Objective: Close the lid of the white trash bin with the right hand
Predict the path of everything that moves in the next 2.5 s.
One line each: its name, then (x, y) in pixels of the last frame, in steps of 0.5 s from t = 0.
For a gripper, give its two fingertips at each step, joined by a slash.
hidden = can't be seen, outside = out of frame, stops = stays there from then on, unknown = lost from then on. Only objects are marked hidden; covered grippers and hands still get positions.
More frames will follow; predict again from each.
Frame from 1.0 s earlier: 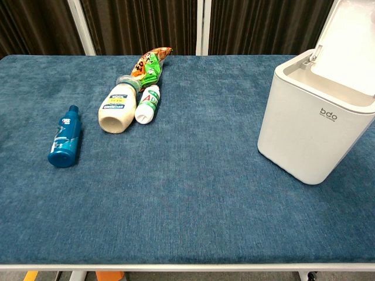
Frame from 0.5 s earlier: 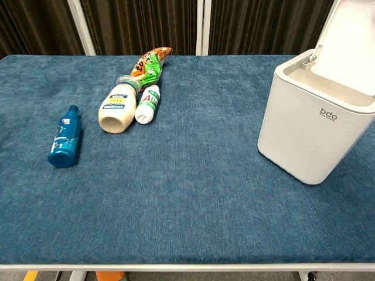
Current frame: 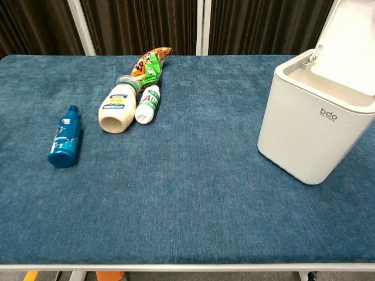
white trash bin lid: (356, 47) (353, 45) (347, 53) (342, 63) (335, 75) (333, 77)
black robot gripper: outside outside (352, 43)/(355, 40) (334, 55)/(336, 53) (326, 73)/(325, 69) (324, 77)/(323, 73)

